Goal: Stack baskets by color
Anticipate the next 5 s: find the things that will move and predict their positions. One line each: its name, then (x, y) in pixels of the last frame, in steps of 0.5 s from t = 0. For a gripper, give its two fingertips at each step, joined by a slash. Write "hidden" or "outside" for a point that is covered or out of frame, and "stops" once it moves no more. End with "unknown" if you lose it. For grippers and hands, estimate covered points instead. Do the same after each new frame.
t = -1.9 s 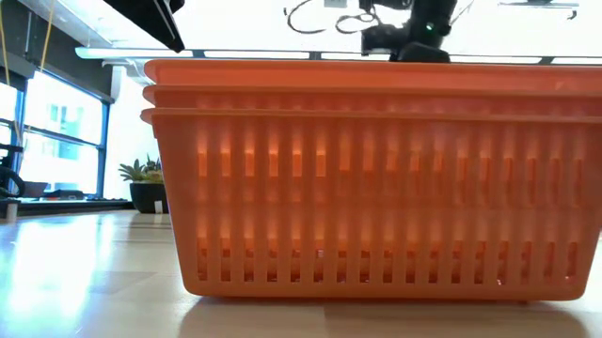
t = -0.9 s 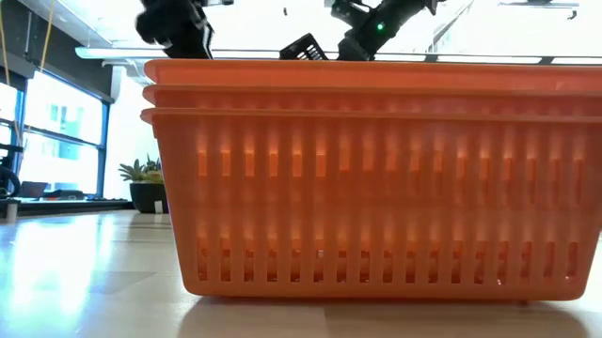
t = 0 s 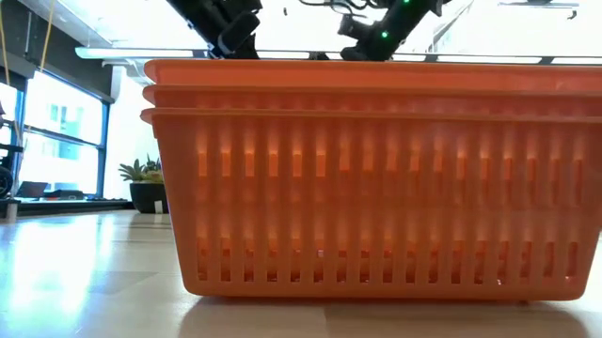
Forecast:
left gripper: (263, 115)/(284, 109) (262, 83)/(277, 78) (274, 61)/(284, 57) (261, 128)/(290, 124) (264, 148)/(296, 145) (261, 156)/(293, 152) (257, 161)/(289, 158) (256, 163)/(288, 160) (254, 171)/(285, 167) (254, 168)/(281, 164) (254, 163)/(280, 160)
right gripper: (331, 113)/(340, 118) (344, 128)/(359, 131) (363, 157)/(382, 161) (363, 162)/(384, 166) (362, 163)/(382, 167) (357, 156)/(379, 160) (347, 135)/(369, 139) (340, 129)/(362, 132) (342, 133)/(363, 136) (344, 88)/(355, 91) (343, 53)/(352, 55)

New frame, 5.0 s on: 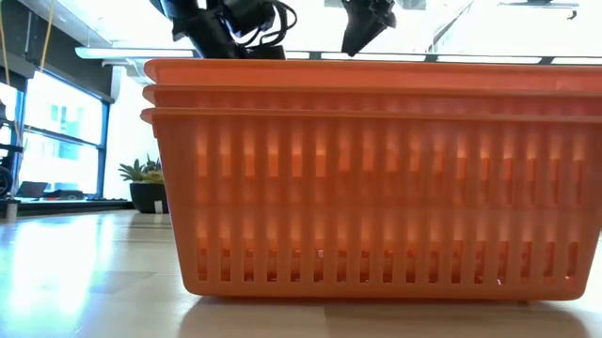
right gripper: (343, 53)/(352, 55) (349, 61)/(357, 63) (349, 62)/(357, 64) (349, 63)/(357, 65) (351, 67)/(360, 69) (376, 89)/(393, 91) (407, 115)/(432, 117) (444, 136)/(476, 138) (490, 147)/(527, 149) (536, 157)/(578, 161) (559, 175)/(596, 178)

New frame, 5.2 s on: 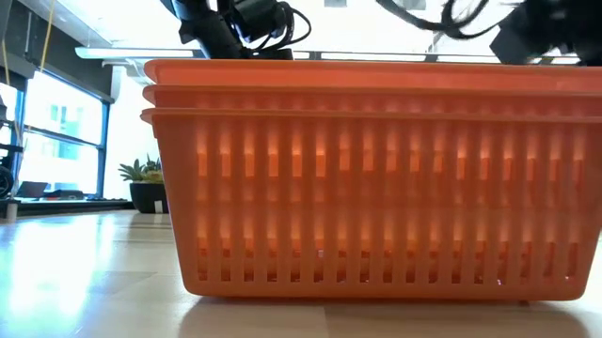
stack of orange baskets: (378, 178) (391, 177) (403, 176) (408, 176) stops
right gripper: (566, 182)/(600, 186) (578, 190)/(600, 194) (584, 189)/(600, 193) (559, 170)/(587, 174) (494, 149)/(529, 153) (437, 131)/(463, 135) (427, 139)/(451, 143) (423, 151)/(446, 155) (420, 158)/(443, 162) (420, 166)/(441, 169) (421, 167)/(439, 171)

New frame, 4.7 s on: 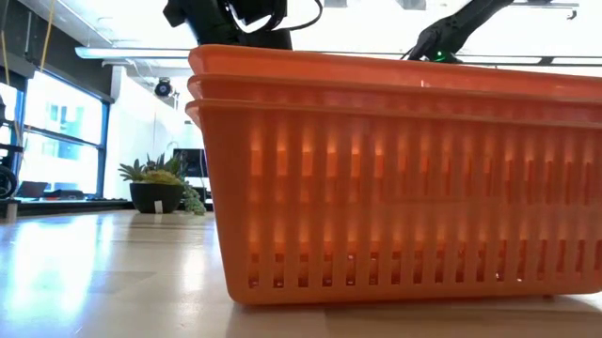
right gripper: (420, 167)/(440, 171) (421, 167)/(438, 171) (423, 167)/(438, 171) (431, 171)/(444, 175) (432, 171)/(445, 175) (432, 171)/(445, 175) (433, 171)/(446, 175) (434, 172)/(447, 176) (434, 174)/(447, 178) (430, 180)/(443, 184) (429, 182)/(442, 186)

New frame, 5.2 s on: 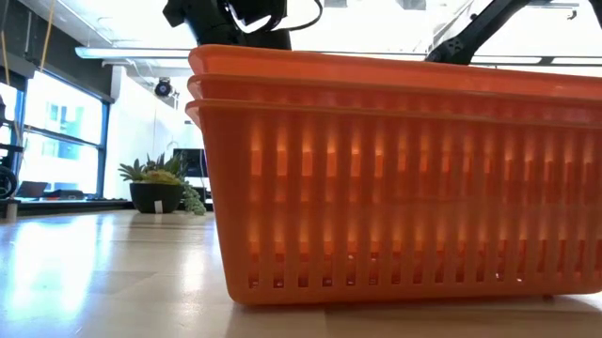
right gripper: (429, 182)/(442, 186) (422, 159)/(436, 162) (412, 140)/(427, 144) (404, 149)/(419, 153) (400, 167)/(415, 171) (400, 172)/(415, 176) (399, 177)/(414, 180) (406, 175)/(421, 178) (427, 167)/(444, 171) (489, 169)/(508, 173) (497, 178)/(515, 182)

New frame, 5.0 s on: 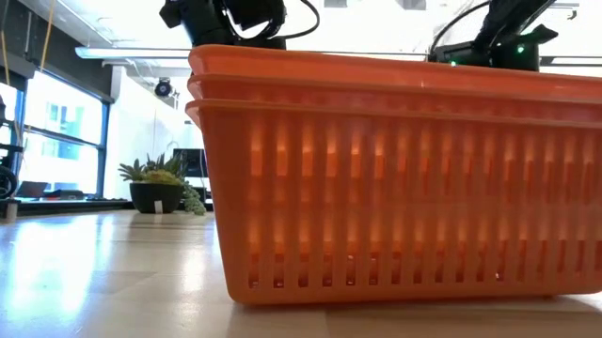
right gripper: (497, 178)/(515, 182) (476, 190)/(495, 193) (467, 188)/(487, 192) (458, 186)/(480, 190) (450, 184)/(472, 188) (437, 176)/(460, 180) (433, 188)/(455, 192) (438, 193)/(461, 197) (446, 195)/(468, 199) (446, 183)/(470, 187) (447, 159)/(473, 164)

